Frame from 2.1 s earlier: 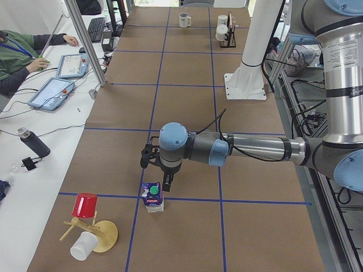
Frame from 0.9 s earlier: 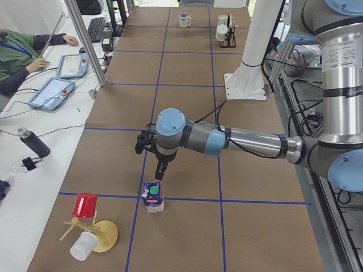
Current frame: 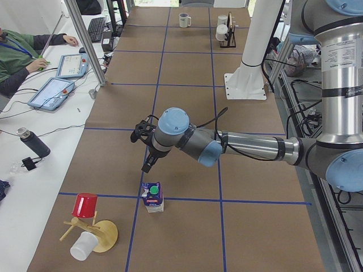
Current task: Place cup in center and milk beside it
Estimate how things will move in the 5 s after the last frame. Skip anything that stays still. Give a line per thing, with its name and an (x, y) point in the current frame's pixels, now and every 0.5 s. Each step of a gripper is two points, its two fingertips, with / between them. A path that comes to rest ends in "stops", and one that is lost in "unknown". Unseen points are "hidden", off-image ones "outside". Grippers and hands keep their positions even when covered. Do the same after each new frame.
white mug: (184, 20) (184, 20) (184, 20) (183, 20) (176, 21) (167, 23) (167, 36) (175, 57) (181, 74) (182, 79) (183, 81)
right gripper: outside outside outside (184, 20)/(184, 17) (176, 20)/(176, 17) (167, 21)/(168, 18) (167, 34)/(167, 31) (175, 56)/(176, 52) (180, 74)/(181, 70) (171, 68)/(172, 65) (157, 55)/(158, 52)

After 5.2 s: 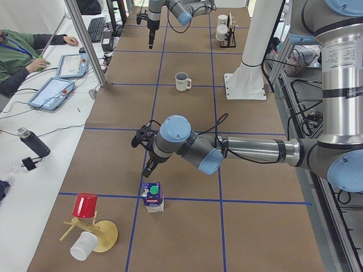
blue and white milk carton: (153, 197) (153, 197) (153, 197) (153, 197) (153, 197) (153, 197) (153, 197) (154, 197) (155, 171) (156, 142) (166, 115)
left gripper: (145, 177)/(147, 173) (149, 183)/(151, 179) (152, 192)/(153, 186) (151, 204)/(152, 194) (149, 205)/(151, 195) (148, 206)/(150, 196) (150, 204)/(152, 196) (152, 202)/(154, 195) (153, 173)/(154, 166) (154, 141)/(155, 135) (165, 112)/(166, 107)
right gripper: (150, 49)/(151, 46) (164, 25)/(165, 23) (174, 8)/(175, 7) outside outside outside outside outside outside outside outside

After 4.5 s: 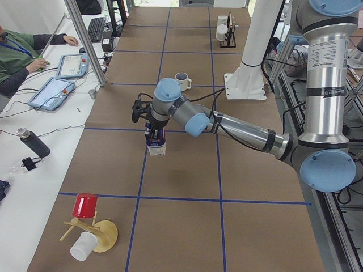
blue and white milk carton: (156, 140) (167, 113) (178, 87) (182, 83) stops
left gripper: (154, 138)/(155, 133) (166, 109)/(167, 105) (178, 81)/(178, 77) (182, 79)/(183, 75) (172, 87)/(173, 83) (161, 97)/(162, 93) (153, 132)/(154, 128) (148, 184)/(149, 179) (158, 207)/(159, 202) (167, 209)/(169, 204) (168, 208)/(169, 204)

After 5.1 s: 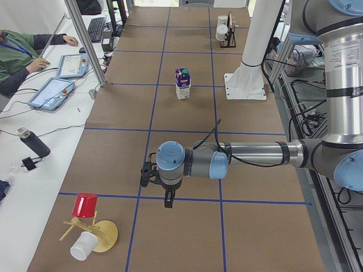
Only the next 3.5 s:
left gripper: (168, 208)/(169, 203) (169, 209)/(170, 204) (171, 209)/(172, 205) (173, 210)/(174, 206) (175, 209)/(176, 205) stops

